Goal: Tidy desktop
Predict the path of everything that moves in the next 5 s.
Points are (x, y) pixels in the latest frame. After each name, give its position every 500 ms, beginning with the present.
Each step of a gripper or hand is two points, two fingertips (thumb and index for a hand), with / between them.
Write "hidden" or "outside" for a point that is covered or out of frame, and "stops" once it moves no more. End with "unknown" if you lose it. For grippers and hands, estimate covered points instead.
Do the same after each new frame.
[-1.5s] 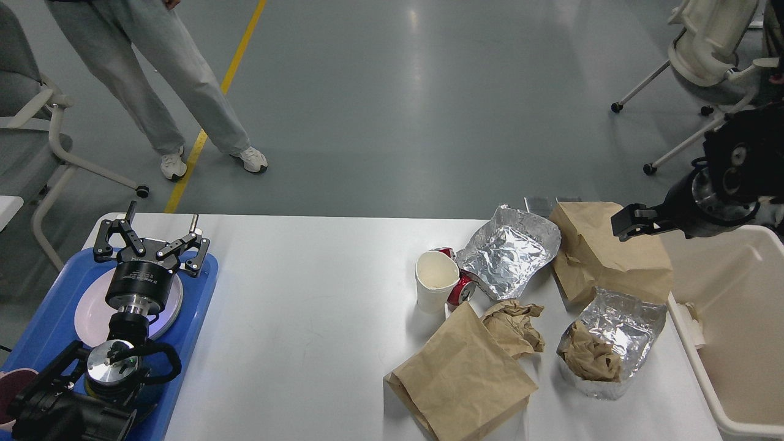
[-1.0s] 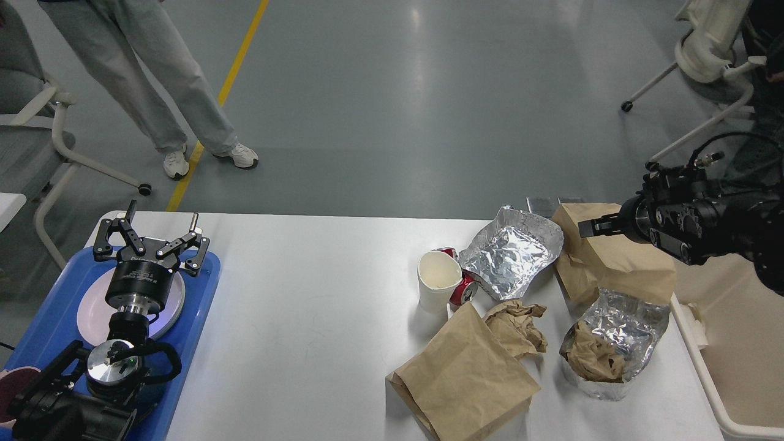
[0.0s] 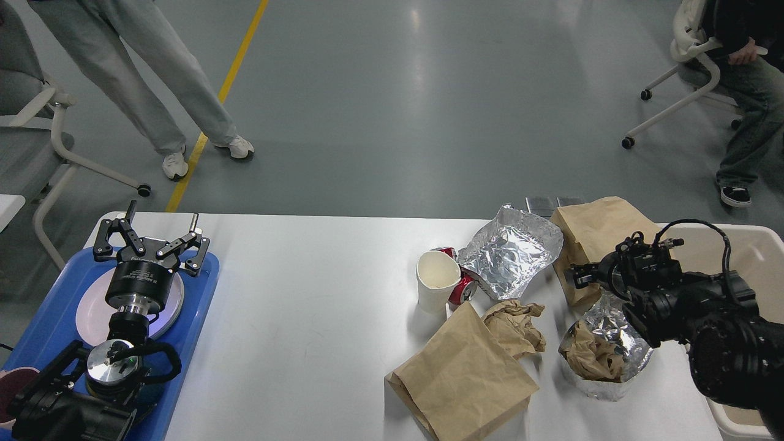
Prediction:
puffy brown paper bag: (608, 251) (607, 254) (606, 257) (652, 242) (730, 230) (767, 219) hidden (769, 312) (757, 351) (745, 352) (718, 375)
foil tray with crumpled brown paper: (610, 344) (615, 352) (620, 359) stops
human hand: outside outside outside outside outside (10, 25)/(6, 33) (11, 23)/(6, 31) (17, 8)/(10, 17) (6, 15)/(2, 23) outside outside
robot's right gripper: (577, 265)/(618, 254) (595, 273)/(595, 273) (597, 275)/(597, 275) (640, 222)/(640, 222) (723, 209)/(723, 209) (762, 230)/(762, 230) outside outside (766, 348)/(766, 348) (742, 332)/outside (751, 324)/outside

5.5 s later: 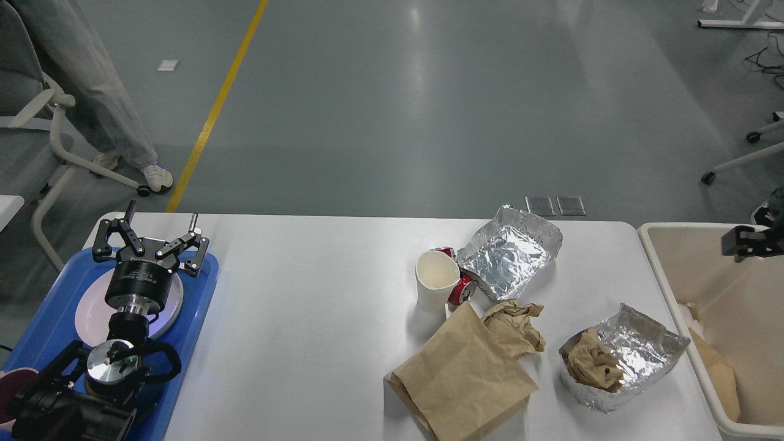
flat brown paper bag: (462, 376) (462, 376) (462, 376) (462, 376) (462, 376) (461, 384) (456, 394) (454, 394) (491, 345) (592, 272) (734, 272)
robot's right gripper: (757, 264)/outside (657, 259)/(735, 250) (592, 243)/(665, 228) (512, 321)/(565, 309) (473, 371)/(519, 359) (479, 391)/(497, 387) (484, 407)/(484, 407) (473, 422)/(473, 422) (512, 355)/(512, 355) (603, 281)/(603, 281) outside

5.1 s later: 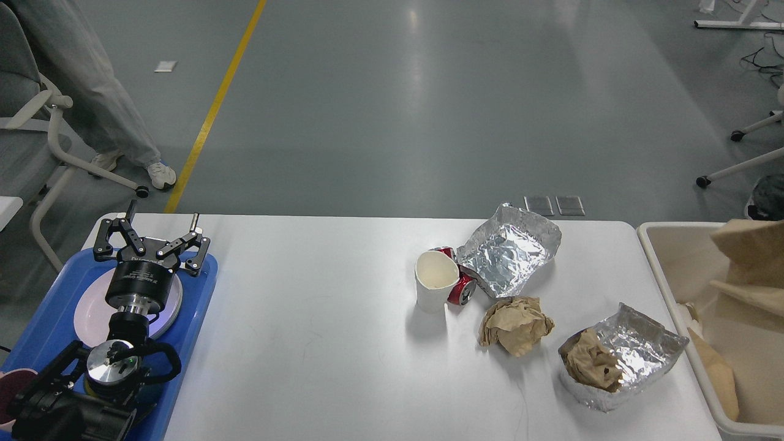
flat brown paper bag: (756, 272) (745, 326) (741, 346) (741, 363) (740, 383) stops
foil tray with crumpled brown paper: (624, 356) (624, 356) (624, 356) (624, 356) (624, 356) (624, 356) (624, 356) (624, 356) (621, 356) (612, 356) (606, 356)
robot's right gripper: outside outside (764, 377)/(764, 377) (742, 361)/outside (756, 350)/outside (768, 308)/outside (646, 259)/(724, 249) (631, 270)/(711, 261) (644, 312)/(685, 321) (625, 350)/(683, 379) (642, 388)/(650, 394)

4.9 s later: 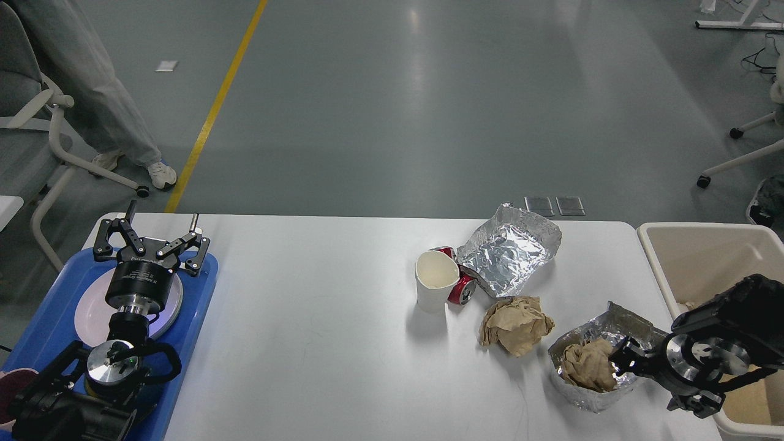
foil tray with crumpled brown paper: (605, 355) (607, 360) (605, 364) (642, 311) (749, 274) (773, 306) (753, 358) (752, 365) (736, 379) stops
robot's right gripper: (631, 381)/(658, 398) (639, 393)/(639, 393) (639, 397)/(639, 397) (678, 343)/(678, 343) (770, 313)/(770, 313) outside outside outside outside (740, 327)/outside (660, 273)/(733, 267)

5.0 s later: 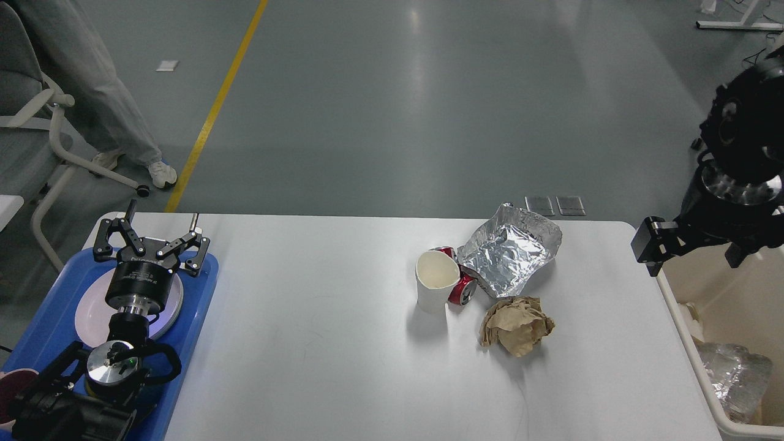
crumpled brown paper ball: (516, 326) (516, 326) (516, 326) (514, 327) (510, 330) (507, 333) (515, 343) (550, 337) (625, 293) (763, 264) (779, 336)
human hand: outside outside outside outside outside outside outside outside outside (209, 70)/(220, 91) (414, 203)/(428, 227)
robot's right gripper: (658, 273)/(731, 266) (601, 271)/(677, 261) (541, 262)/(602, 256) (514, 311)/(564, 308) (494, 317)/(540, 318) (511, 324)/(511, 324) (516, 336)/(516, 336) (552, 326)/(552, 326) (617, 288)/(617, 288) (766, 255)/(766, 255) outside

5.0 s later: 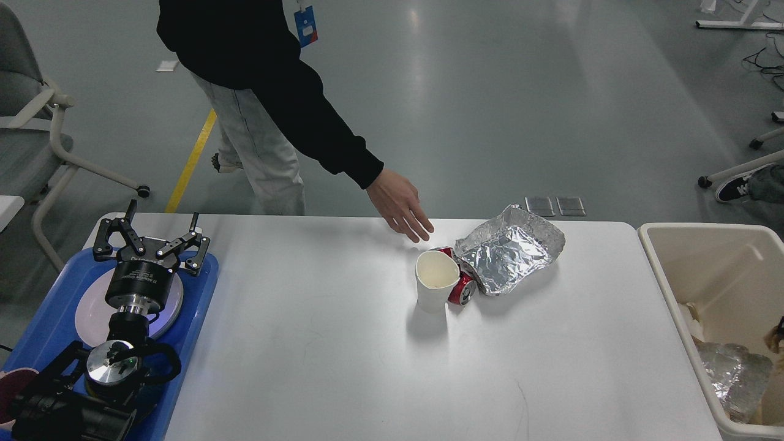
foil tray with crumpled brown paper: (734, 381) (734, 381) (735, 383) (742, 394) (748, 396) (748, 396) (748, 396) (748, 396) hidden hidden (748, 396)
crumpled brown paper ball: (779, 338) (763, 380) (757, 393) (760, 413) (762, 415) (762, 415) (762, 415) (762, 415) hidden hidden hidden
crushed red can: (457, 278) (469, 296) (472, 299) stops
human hand: (419, 206)/(432, 230) (426, 216)/(441, 241) (291, 106)/(298, 126) (135, 30)/(133, 43) (11, 7)/(7, 15) outside outside outside outside outside outside
robot's right gripper: outside (776, 385)/(778, 386) (748, 371)/outside (746, 362)/outside (718, 297)/outside (609, 275)/(680, 260) (529, 238)/(593, 224) (432, 253)/(480, 237) (435, 269)/(480, 260) (456, 273)/(456, 273) (458, 274)/(458, 274)

